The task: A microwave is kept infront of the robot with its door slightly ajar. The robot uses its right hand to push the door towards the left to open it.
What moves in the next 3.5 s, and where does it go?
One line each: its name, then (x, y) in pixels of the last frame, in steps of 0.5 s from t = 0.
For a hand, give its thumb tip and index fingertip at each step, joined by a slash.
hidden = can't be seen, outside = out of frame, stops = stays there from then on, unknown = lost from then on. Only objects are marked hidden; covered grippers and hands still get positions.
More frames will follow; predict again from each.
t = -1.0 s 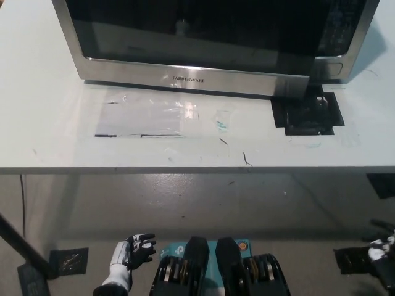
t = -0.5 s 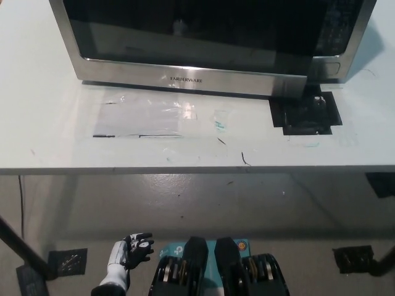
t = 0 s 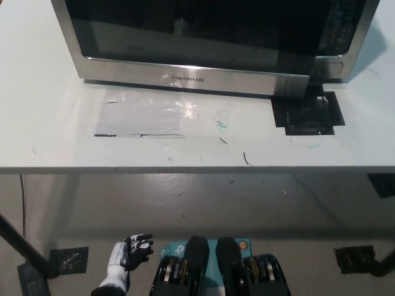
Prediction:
microwave door with dark glass and steel trim: (191, 38) (191, 38) (188, 37) (180, 45) (173, 62) (157, 95) (99, 124) (44, 137)
left robot hand: (152, 242)/(152, 236) (152, 242)/(152, 236) (153, 241)/(152, 235) (155, 242)/(154, 234) (155, 241)/(154, 234) (156, 241)/(155, 234) (157, 239)/(155, 232) (157, 234)/(156, 227)
right robot hand: outside (354, 20)/(365, 1) (326, 28)/(332, 3) (310, 63)/(314, 38) (295, 115)/(297, 82) (250, 194)/(247, 160) (231, 232)/(223, 197) (302, 239)/(301, 207)

